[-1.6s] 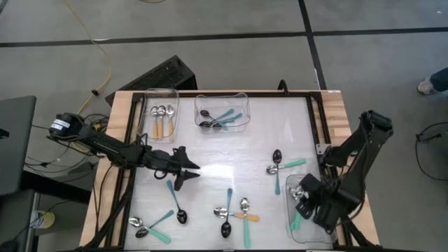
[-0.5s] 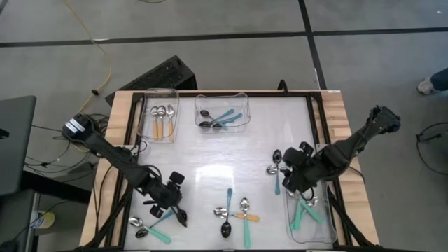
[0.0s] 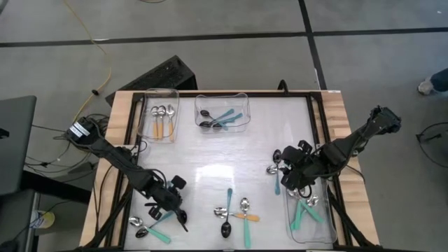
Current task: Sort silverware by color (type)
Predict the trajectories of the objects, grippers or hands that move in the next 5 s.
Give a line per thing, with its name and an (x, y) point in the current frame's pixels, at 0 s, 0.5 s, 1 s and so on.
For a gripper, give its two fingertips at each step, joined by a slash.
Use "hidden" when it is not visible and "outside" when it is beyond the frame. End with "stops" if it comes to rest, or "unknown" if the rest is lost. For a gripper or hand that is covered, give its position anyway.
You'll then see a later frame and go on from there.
black spoon with blue handle: (176, 202) (196, 156) (216, 111) (219, 116) (225, 122) stops
silver spoon with green handle: (246, 223) (246, 223) (246, 223) (246, 223) (246, 223) (246, 223) (246, 223) (246, 223) (243, 219) (239, 213) (257, 198)
robot's left gripper: (179, 201)/(177, 204) (201, 180)/(201, 180) (220, 110)/(220, 110) (223, 111)/(223, 112) (218, 108)/(220, 114) (205, 138)/(206, 145) (201, 190)/(199, 196) (194, 201)/(193, 208) (193, 204)/(191, 210) stops
robot's right gripper: (279, 169)/(284, 160) (278, 168)/(282, 158) (273, 160)/(276, 150) (273, 157)/(275, 147) (272, 152)/(275, 142) (251, 166)/(255, 157) (243, 215)/(248, 206) (241, 235)/(247, 227) (240, 230)/(246, 222) (239, 215)/(240, 213) (256, 197)/(258, 195)

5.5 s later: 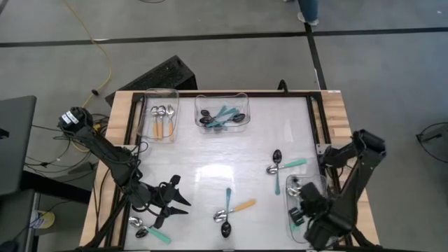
silver spoon with orange handle: (234, 210) (234, 210) (234, 210) (234, 210) (234, 210) (234, 210) (234, 210) (233, 213) (230, 218) (228, 221) (230, 217)
robot's right gripper: (303, 199)/(306, 198) (304, 204)/(309, 202) (296, 203)/(304, 197) (244, 214)/(245, 204) (227, 228)/(224, 218) (230, 221)/(225, 214) (229, 206)/(223, 202) (232, 212)/(226, 208) (235, 209)/(232, 205) (234, 201)/(234, 201) (229, 192)/(228, 191)

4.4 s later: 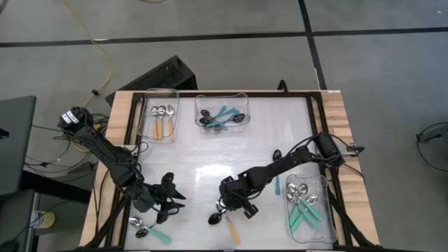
silver spoon with orange handle: (228, 222) (230, 218) (231, 214) stops
black spoon with blue handle: (228, 209) (228, 206) (228, 204) (227, 203) (227, 203) (227, 203) (228, 204) (228, 204) (224, 180) (222, 124) (219, 119)
robot's left gripper: (186, 199)/(186, 205) (186, 199)/(185, 205) (186, 200)/(185, 206) (186, 199)/(185, 206) (186, 200)/(185, 206) (186, 200)/(185, 206) (186, 200)/(185, 206) (186, 200)/(185, 206) (186, 200)/(185, 206) (188, 194)/(188, 200) (191, 188)/(190, 194)
robot's right gripper: (234, 203)/(234, 202) (229, 192)/(229, 191) (231, 197)/(230, 193) (218, 212)/(217, 206) (218, 207)/(217, 201) (221, 206)/(220, 200) (222, 207)/(222, 201) (224, 203)/(224, 202) (215, 189)/(215, 188) (213, 112)/(213, 111) (219, 112)/(220, 108)

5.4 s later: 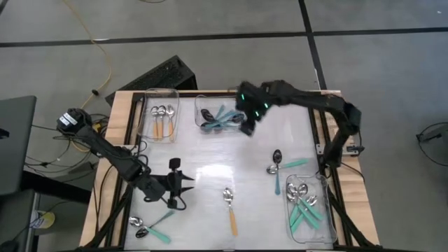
black spoon with blue handle: (277, 172) (277, 172) (277, 172) (277, 172) (271, 172) (244, 146) (218, 119) stops
silver spoon with green handle: (286, 166) (286, 166) (286, 166) (286, 166) (279, 167) (270, 161) stops
robot's left gripper: (194, 180)/(194, 186) (199, 176)/(199, 182) (200, 177)/(199, 183) (200, 177)/(199, 183) (200, 177)/(199, 183) (200, 177)/(199, 183) (200, 178)/(199, 184) (198, 181)/(197, 187) (198, 181)/(197, 187) (190, 193)/(189, 198) (180, 206)/(178, 212)
robot's right gripper: (241, 130)/(245, 123) (267, 166)/(273, 161) (274, 173)/(281, 169) (274, 179)/(279, 173) (272, 173)/(273, 172) (245, 147)/(245, 146) (217, 116)/(217, 116) (228, 114)/(228, 112) (231, 116)/(231, 112) (230, 123)/(232, 114) (239, 177)/(240, 168)

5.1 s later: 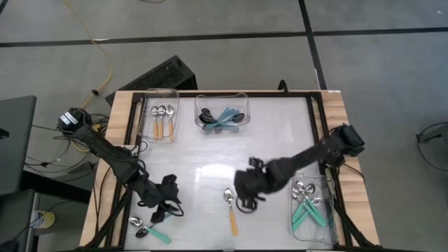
silver spoon with green handle: (270, 161) (270, 161) (270, 161) (268, 160) (284, 177) (300, 194) (310, 204) (310, 206) stops
robot's left gripper: (182, 203)/(180, 209) (189, 193)/(188, 199) (191, 190)/(189, 196) (192, 188)/(191, 194) (192, 188)/(191, 194) (191, 190)/(190, 196) (191, 190)/(190, 196) (191, 191)/(189, 197) (170, 204)/(170, 209) (160, 236)/(158, 243) (160, 237)/(157, 243)
robot's right gripper: (242, 186)/(243, 177) (265, 166)/(267, 158) (267, 165)/(268, 158) (265, 159)/(265, 158) (266, 162)/(267, 161) (308, 202)/(310, 201) (310, 203)/(316, 201) (291, 195)/(299, 189) (255, 190)/(258, 179) (248, 184)/(249, 174) (244, 183)/(246, 173)

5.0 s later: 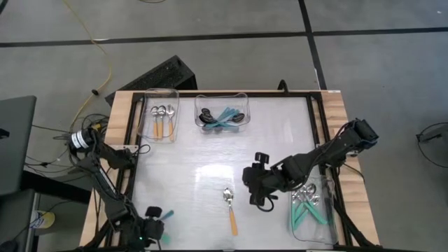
silver spoon with green handle: (150, 230) (149, 230) (153, 223) (167, 206) (182, 186) (183, 187) (187, 184) (192, 183) (240, 191) (282, 207) (297, 208)
robot's left gripper: (160, 237)/(157, 243) (157, 230)/(155, 236) (155, 230)/(154, 233) (172, 217)/(172, 220) (191, 182)/(191, 184) (193, 183)/(194, 185) (198, 180)/(198, 182) (198, 179)/(198, 182) (194, 177)/(195, 188) (194, 170)/(195, 181) (197, 165)/(199, 176)
robot's right gripper: (244, 183)/(246, 173) (244, 185)/(246, 175) (245, 187)/(246, 177) (242, 196)/(242, 185) (209, 200)/(208, 188) (206, 188)/(205, 174) (203, 186)/(202, 172) (203, 182)/(202, 177) (243, 188)/(243, 183) (314, 191)/(315, 187) (317, 188)/(321, 181)

